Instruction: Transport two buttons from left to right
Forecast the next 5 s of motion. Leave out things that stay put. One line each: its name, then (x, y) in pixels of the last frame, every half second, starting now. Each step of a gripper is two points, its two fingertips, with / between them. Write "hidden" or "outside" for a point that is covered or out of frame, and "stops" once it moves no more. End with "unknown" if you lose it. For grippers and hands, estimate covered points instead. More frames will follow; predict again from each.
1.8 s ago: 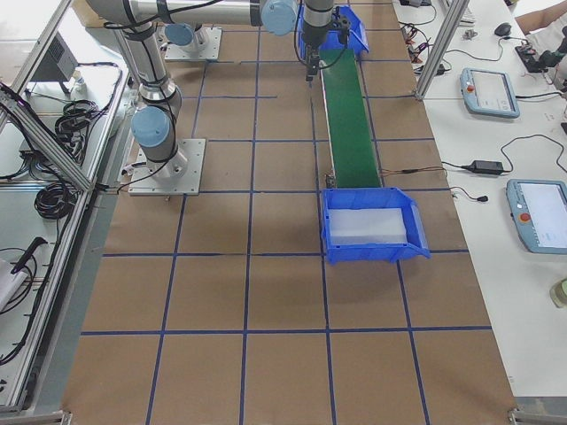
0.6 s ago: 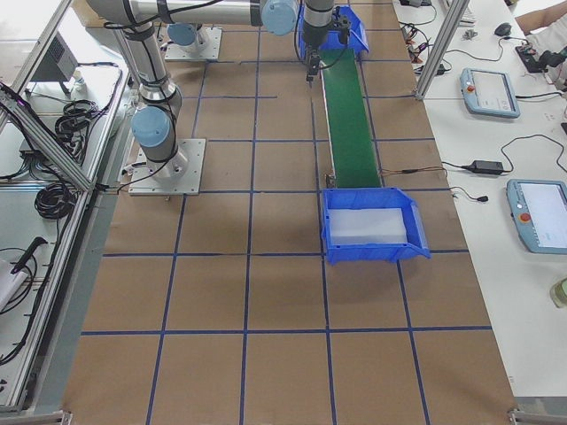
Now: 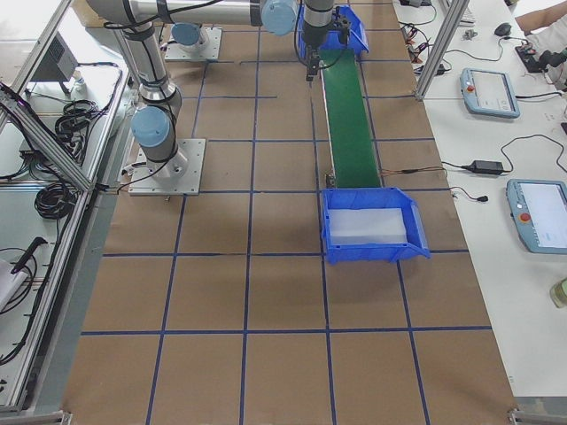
red-capped push button: hidden hidden hidden hidden hidden hidden hidden (341, 46) (341, 52) (342, 57) (342, 62)
right gripper: outside (330, 37)/(330, 33) (330, 38)/(330, 33) (330, 38)/(330, 34) (330, 39)/(330, 34) (334, 42)/(334, 37) (339, 45)/(339, 40) (341, 45)/(341, 40) (340, 42)/(340, 36) (338, 38)/(338, 33) (336, 36)/(336, 30)

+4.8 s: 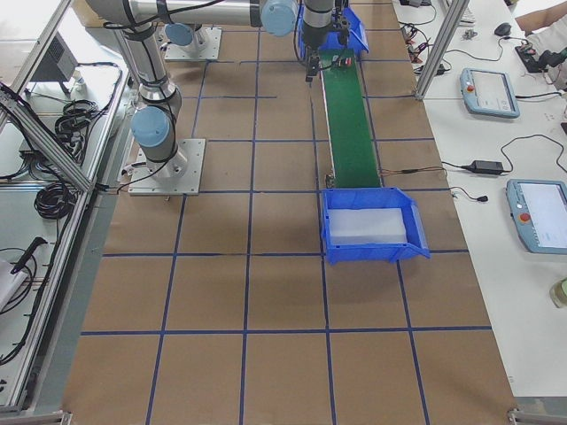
red-capped push button: (342, 61) (342, 64) (343, 66) (343, 68) (343, 70) (343, 72) (344, 74) (344, 76) (345, 78) (345, 81) (345, 83)
left gripper: (309, 84)/(309, 79) (309, 84)/(309, 79) (309, 84)/(309, 79) (309, 84)/(309, 79) (309, 84)/(309, 79) (310, 81)/(310, 76) (311, 76)/(311, 70) stops
right gripper: (337, 35)/(337, 30) (336, 36)/(336, 31) (335, 38)/(335, 32) (336, 38)/(336, 33) (337, 38)/(337, 33) (336, 36)/(336, 31) (333, 32)/(333, 28) (337, 42)/(337, 37) (342, 53)/(342, 48) outside outside

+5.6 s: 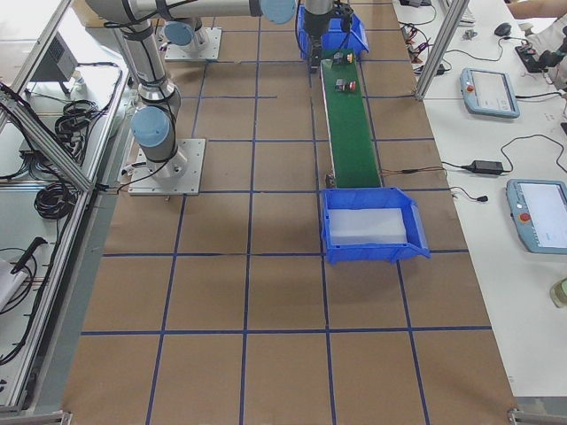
red-capped push button: (346, 86) (346, 88) (346, 90) (346, 92) (347, 94) (347, 97) (347, 99) (348, 101) (348, 103) (348, 106) (349, 108)
yellow-capped push button: (343, 58) (343, 60) (343, 62) (344, 65) (344, 67) (344, 68) (345, 70) (345, 72) (345, 74) stops
left gripper: (314, 73)/(314, 68) (315, 74)/(315, 69) (315, 75)/(315, 70) (315, 75)/(315, 70) (317, 78)/(317, 72) (318, 80)/(318, 75) (320, 84)/(320, 78) (324, 91)/(324, 85) (327, 98)/(327, 92) (330, 104)/(330, 98) (330, 107)/(330, 100)

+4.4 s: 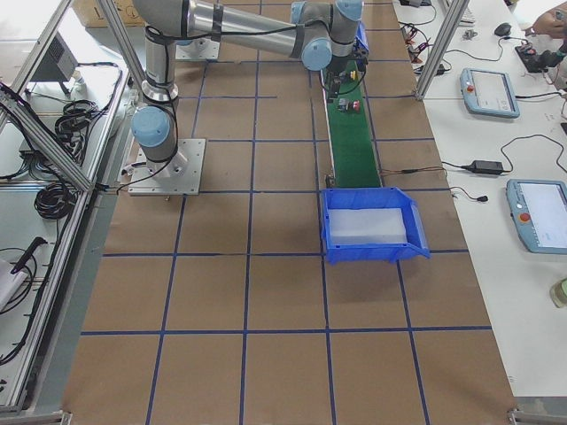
red-capped push button: (348, 105) (349, 108) (349, 110) (350, 112) (351, 114) (351, 116) (351, 119) (352, 122) (353, 125) (353, 127) (362, 127)
left gripper: (330, 104)/(330, 97) (330, 106)/(330, 100) (331, 107)/(331, 101) (333, 106)/(333, 100) (334, 106)/(334, 99) (337, 109)/(337, 102) (342, 118)/(342, 111) (347, 127)/(347, 119) (348, 129)/(348, 121) (348, 132)/(348, 125) (356, 132)/(356, 125)

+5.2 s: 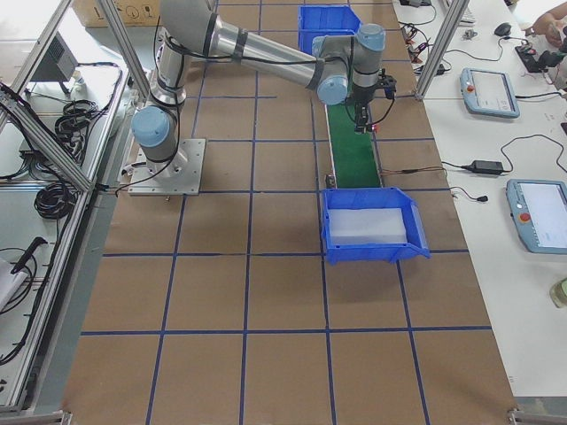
red-capped push button: (366, 127) (367, 171) (365, 196) (363, 210) (361, 225) (359, 231) stops
yellow-capped push button: hidden hidden hidden hidden (352, 108) (352, 109) (352, 112) (353, 114) (354, 117) (355, 119) (355, 122)
left gripper: (361, 132)/(361, 125) (361, 175)/(361, 167) (360, 200)/(360, 192) (359, 215)/(359, 206) (358, 230)/(358, 221) (362, 219)/(362, 210) (369, 190)/(368, 181) (366, 154)/(365, 145) (359, 125)/(359, 117) (357, 126)/(357, 118) (354, 128)/(354, 120)

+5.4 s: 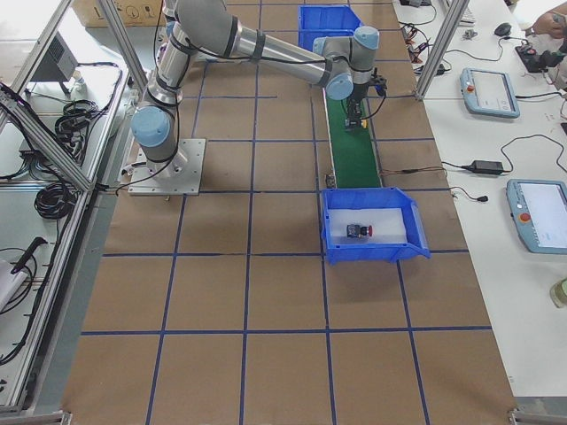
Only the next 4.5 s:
yellow-capped push button: (356, 124) (363, 136) (361, 167) (359, 200) (360, 212) (361, 215) (362, 218) (361, 219) stops
left gripper: (353, 128)/(353, 120) (358, 140)/(358, 132) (358, 172)/(358, 164) (357, 205)/(357, 197) (357, 217)/(357, 209) (359, 220)/(359, 212) (360, 223)/(360, 214) (364, 224)/(364, 215) (369, 226)/(368, 216) (372, 227)/(371, 217)

